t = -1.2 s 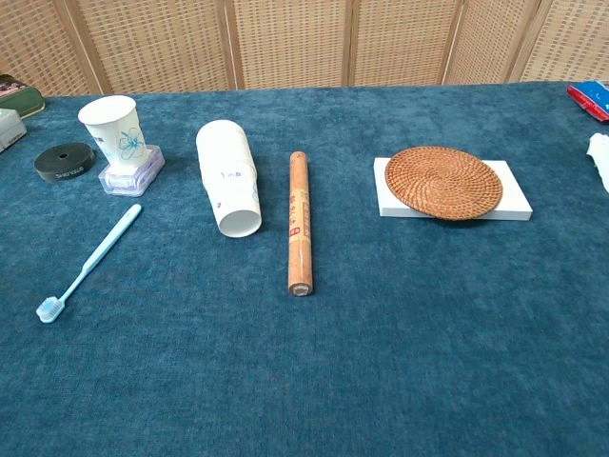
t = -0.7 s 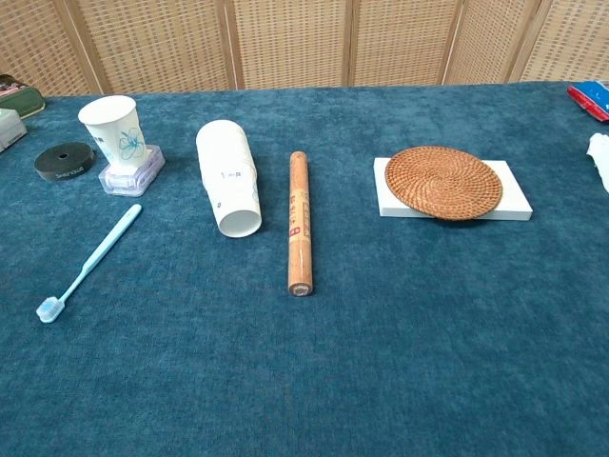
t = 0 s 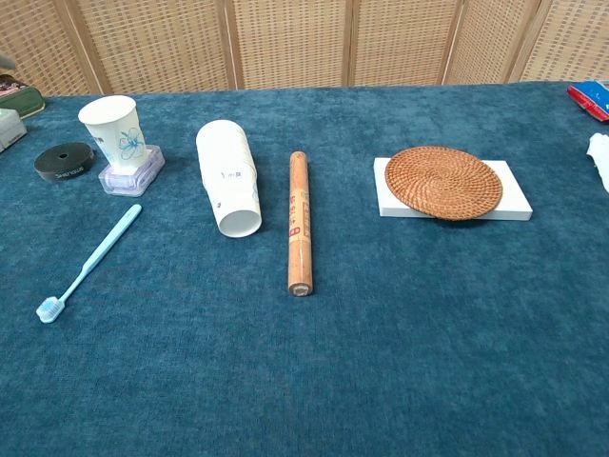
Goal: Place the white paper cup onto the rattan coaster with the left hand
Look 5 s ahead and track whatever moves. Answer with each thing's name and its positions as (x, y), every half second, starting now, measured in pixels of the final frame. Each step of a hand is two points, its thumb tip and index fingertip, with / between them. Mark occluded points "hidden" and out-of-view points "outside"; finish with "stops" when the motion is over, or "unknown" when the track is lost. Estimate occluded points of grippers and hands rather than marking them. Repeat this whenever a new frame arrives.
white paper cup with blue flower: (116, 133) (116, 133) (116, 133) (113, 134) (112, 131) (159, 89) (285, 59) (378, 113) (435, 140) (448, 149) (450, 152)
five-fingered robot hand: (0, 107)/(14, 66) (76, 116)/(85, 74) (108, 131)/(117, 92) (118, 135)/(128, 88) (116, 129)/(121, 93) (156, 82)/(157, 45) (285, 50)/(295, 9) (383, 110)/(392, 71) (441, 140)/(452, 102) (453, 155)/(467, 115) (456, 162)/(478, 114)

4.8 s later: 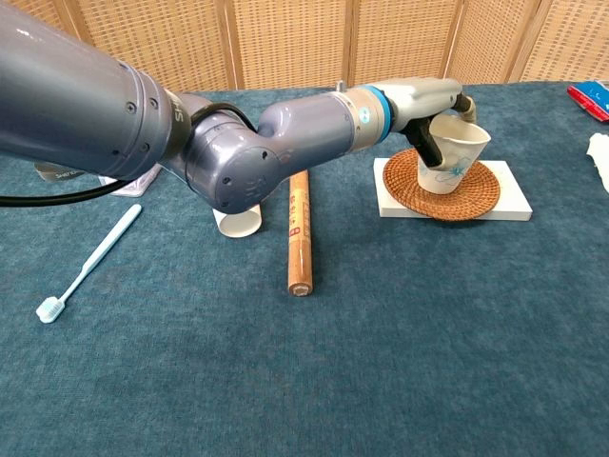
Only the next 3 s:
five-fingered robot hand: (455, 162)/(471, 121) (457, 162)/(489, 105) (463, 99)/(501, 28) (222, 41)/(245, 8) outside outside outside

